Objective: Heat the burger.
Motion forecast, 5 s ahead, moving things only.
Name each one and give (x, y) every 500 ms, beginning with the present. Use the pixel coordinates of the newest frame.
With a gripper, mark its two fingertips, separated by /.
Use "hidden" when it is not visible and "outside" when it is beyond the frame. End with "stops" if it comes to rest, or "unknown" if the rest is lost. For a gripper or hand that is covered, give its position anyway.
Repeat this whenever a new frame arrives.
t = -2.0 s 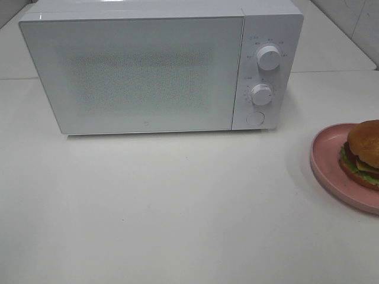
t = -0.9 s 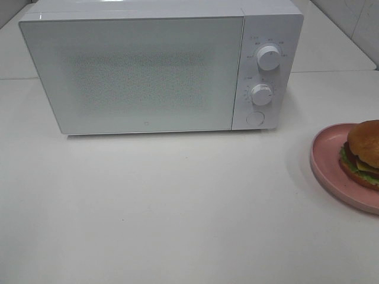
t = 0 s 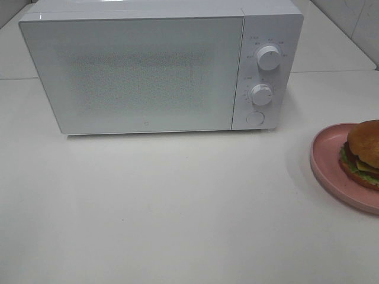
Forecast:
right gripper: outside outside outside outside outside (232, 129)/(238, 130) (235, 127)/(240, 129) (239, 123)/(243, 126) (247, 121)/(250, 124) (257, 121)/(260, 124) (253, 120)/(255, 123)

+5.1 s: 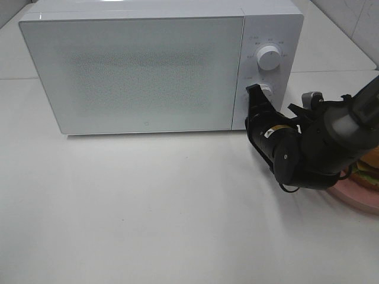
white microwave door: (140, 75) (140, 75) (140, 75) (140, 75) (140, 75) (140, 79) (119, 116) (94, 137) (83, 144) stops
right gripper: (252, 120)/(255, 123) (248, 122)/(251, 125) (249, 121)/(252, 124) (252, 118)/(255, 121) (252, 118)/(255, 121) (252, 117)/(255, 120) (248, 113)/(251, 116) (239, 111)/(242, 114) (233, 118)/(237, 121) (247, 121)/(252, 123) (278, 141)/(297, 137)

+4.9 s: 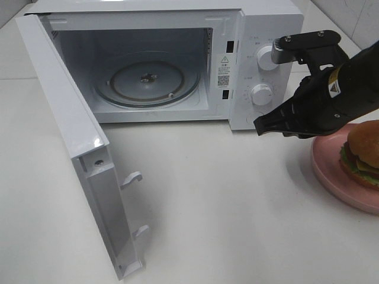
pink plate: (362, 169) (362, 169) (362, 169) (362, 169) (362, 169) (362, 169) (362, 169) (362, 169) (362, 165) (362, 161) (367, 166)
burger: (368, 155) (368, 155) (368, 155) (368, 155) (368, 155) (368, 155) (368, 155) (368, 155) (368, 151) (368, 146) (372, 152)
right gripper: (281, 130)/(292, 131) (273, 166)/(313, 150) (278, 173)/(325, 157) (291, 188)/(337, 169) (297, 199)/(336, 176) (303, 193)/(334, 171) (311, 191)/(342, 172) (309, 189)/(336, 172) (317, 188)/(336, 174) (326, 187)/(335, 176) (332, 191)/(341, 180)

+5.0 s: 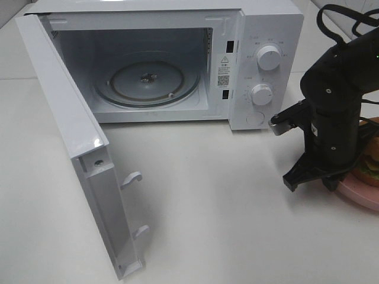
pink plate: (367, 166) (353, 167) (307, 166) (261, 166) (214, 166) (189, 142) (169, 126) (151, 114) (136, 102) (131, 93) (145, 82)
burger: (372, 152) (358, 150) (309, 149) (260, 147) (211, 145) (188, 123) (168, 108) (149, 98) (134, 87) (132, 76) (145, 63)
right gripper: (332, 191)/(341, 180) (327, 201)/(333, 192) (302, 193)/(304, 180) (277, 185)/(275, 169) (252, 176)/(245, 157) (233, 150)/(225, 130) (211, 132)/(204, 112) (188, 118)/(181, 99) (168, 105)/(161, 86) (160, 89)/(155, 72) (171, 81)/(166, 65)

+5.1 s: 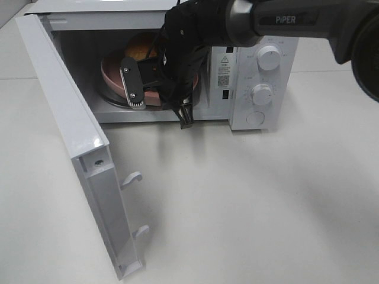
pink plate: (149, 79) (151, 79) (157, 82) (159, 84) stops
burger: (149, 60) (152, 60) (156, 66) (158, 68) stops
right gripper: (174, 79)/(169, 64) (171, 83)/(170, 69) (168, 104)/(178, 87) (161, 115)/(182, 95) (155, 121)/(185, 98) (158, 115)/(196, 96) (162, 108)/(205, 93) (271, 101)/(322, 96) outside outside outside

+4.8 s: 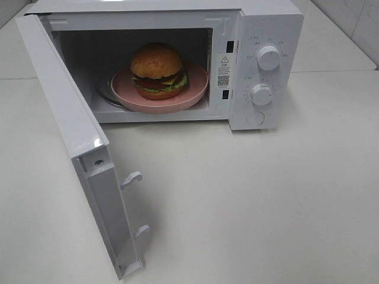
white microwave door: (83, 144) (83, 144) (83, 144) (83, 144) (83, 144) (87, 141) (92, 139) (97, 136) (121, 114) (136, 94) (139, 82)
left gripper: outside outside outside outside outside outside outside (59, 109)/(58, 117) (87, 98)/(86, 106) (114, 80)/(113, 89) (154, 69)/(153, 78)

